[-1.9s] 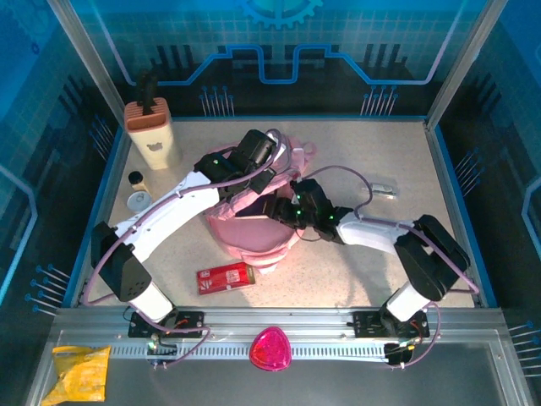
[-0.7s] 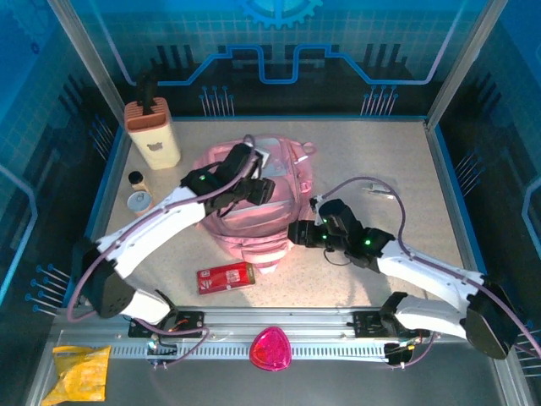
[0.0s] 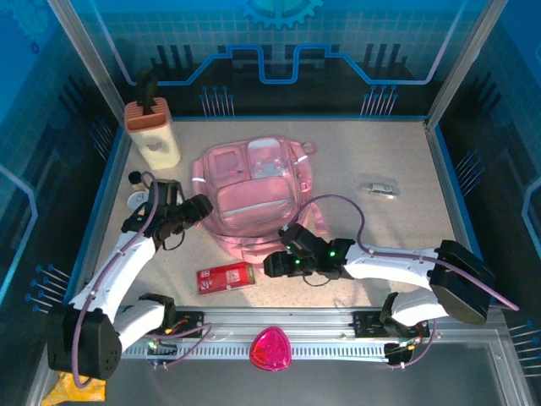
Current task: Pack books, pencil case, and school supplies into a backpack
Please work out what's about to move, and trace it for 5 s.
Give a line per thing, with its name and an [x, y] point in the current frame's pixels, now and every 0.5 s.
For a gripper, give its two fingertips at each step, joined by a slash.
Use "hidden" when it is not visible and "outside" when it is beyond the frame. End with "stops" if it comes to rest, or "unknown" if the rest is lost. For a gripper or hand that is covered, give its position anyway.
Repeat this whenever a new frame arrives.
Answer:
pink backpack: [253, 197] [253, 197] [254, 193] [258, 184] [265, 178] [270, 180] stops
robot's left gripper: [188, 215]/[206, 205] [186, 211]/[199, 200] [197, 208]/[200, 205] [218, 203]/[218, 203] [250, 217]/[250, 217] [262, 224]/[263, 224] [263, 223]/[263, 223] [263, 222]/[263, 222] [262, 223]/[262, 222] [251, 222]/[251, 222] [250, 222]/[250, 222]
robot's right gripper: [267, 263]/[283, 263] [260, 264]/[277, 263] [257, 251]/[275, 251] [281, 214]/[299, 217] [300, 195]/[325, 197] [277, 244]/[291, 241] [277, 229]/[288, 229] [273, 228]/[284, 228] [278, 228]/[280, 228] [313, 235]/[313, 235] [286, 240]/[296, 238]

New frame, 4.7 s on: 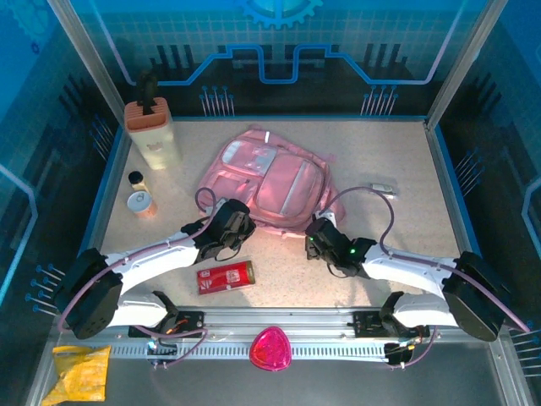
pink backpack: [268, 182] [268, 182] [268, 182] [268, 182] [268, 181] [268, 180] [267, 180] [266, 180] [265, 180] [268, 182] [295, 184]
robot's left gripper: [249, 222]/[250, 222] [250, 222]/[250, 222] [252, 221]/[252, 221] [255, 238]/[263, 229] [267, 228]/[268, 228] [270, 223]/[270, 223] [269, 223]/[269, 222] [266, 223]/[266, 223] [256, 216]/[257, 216] [250, 214]/[250, 213] [244, 210]/[253, 202]
robot's right gripper: [311, 237]/[315, 237] [277, 239]/[289, 237] [281, 226]/[292, 226] [282, 240]/[294, 239] [283, 240]/[296, 239] [281, 230]/[292, 231] [291, 229]/[299, 229] [287, 229]/[292, 228] [302, 231]/[303, 231] [315, 239]/[315, 238] [291, 249]/[292, 249]

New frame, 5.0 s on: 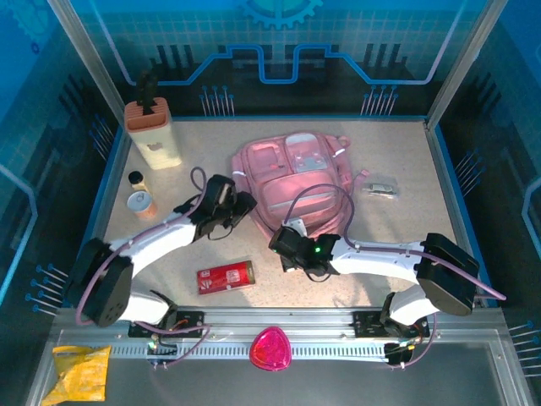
pink backpack: [295, 184] [295, 184] [295, 184] [283, 188] [277, 192] [276, 193] [275, 192] [271, 190] [266, 188] [263, 190] [262, 190]
robot's left gripper: [244, 209]/[253, 201] [263, 238]/[272, 229] [270, 230]/[270, 230] [225, 212]/[225, 212] [220, 208]/[227, 202] [257, 252]/[267, 243] [269, 247]/[276, 238] [249, 234]/[249, 234] [217, 227]/[217, 227] [214, 234]/[226, 225] [245, 237]/[264, 230]
robot's right gripper: [291, 249]/[292, 249] [290, 249]/[291, 249] [291, 248]/[292, 248] [305, 244]/[306, 244] [291, 250]/[292, 250] [289, 250]/[290, 250] [288, 252]/[289, 251] [298, 239]/[298, 239] [308, 227]/[308, 227] [308, 222]/[323, 223] [302, 202]/[312, 207]

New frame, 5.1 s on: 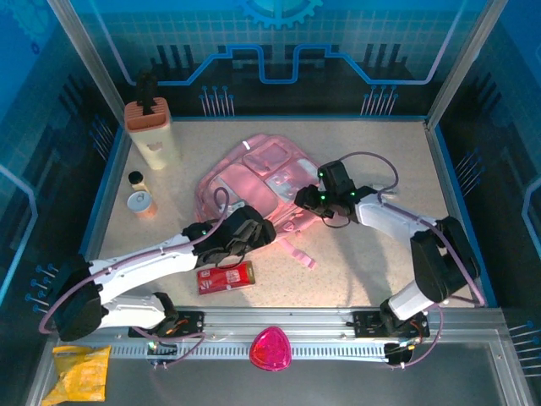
pink backpack: [261, 190] [259, 189] [261, 188] [265, 188] [269, 188] stops
robot's left gripper: [249, 236]/[269, 229] [264, 236]/[284, 230] [265, 242]/[276, 239] [245, 225]/[262, 223] [255, 217]/[273, 217] [283, 214]/[295, 216] [278, 212]/[285, 212] [280, 209]/[287, 210] [279, 206]/[280, 206] [258, 215]/[265, 215] [282, 211]/[296, 211]
robot's right gripper: [299, 199]/[308, 204] [297, 199]/[309, 206] [300, 195]/[301, 195] [302, 188]/[302, 188] [300, 196]/[300, 196] stops

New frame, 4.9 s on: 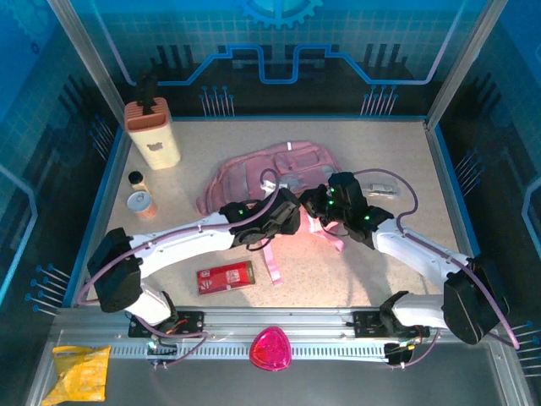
robot's left gripper: [279, 214]/[293, 215] [281, 209]/[290, 209] [281, 205]/[281, 205] [270, 211]/[270, 211] [273, 208]/[273, 208] [273, 208]/[274, 208] [268, 208]/[268, 208] [256, 211]/[256, 211] [270, 215]/[270, 215] stops
robot's right gripper: [300, 195]/[301, 196] [299, 196]/[300, 196] [300, 194]/[300, 194] [298, 197]/[299, 197] [295, 194]/[298, 199] [291, 195]/[297, 208] [293, 198]/[293, 198] [302, 192]/[303, 192] [303, 170]/[313, 179] [282, 202]/[291, 213] [282, 201]/[283, 203]

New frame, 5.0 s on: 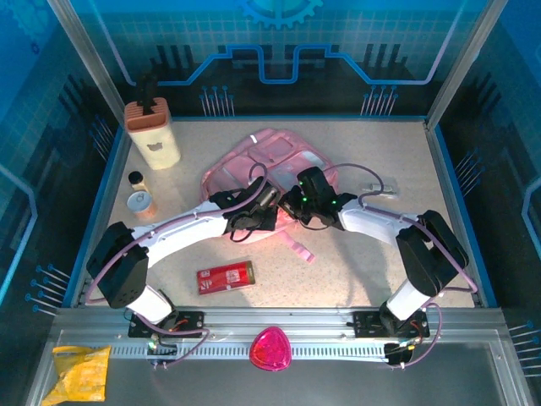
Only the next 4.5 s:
robot's left gripper: [267, 217]/[267, 217] [237, 225]/[237, 225] [268, 224]/[279, 224] [272, 222]/[285, 220] [272, 218]/[281, 215] [276, 214]/[280, 212] [274, 212]/[277, 211] [273, 209]/[274, 209] [261, 217]/[261, 217] [244, 222]/[246, 222]
robot's right gripper: [282, 201]/[283, 203] [308, 188]/[309, 189] [292, 196]/[293, 197] [288, 199]/[288, 199] [286, 200]/[286, 200] [284, 199]/[284, 199] [284, 198]/[284, 198] [284, 197]/[284, 198] [287, 201]/[287, 201] [294, 198]/[295, 198]

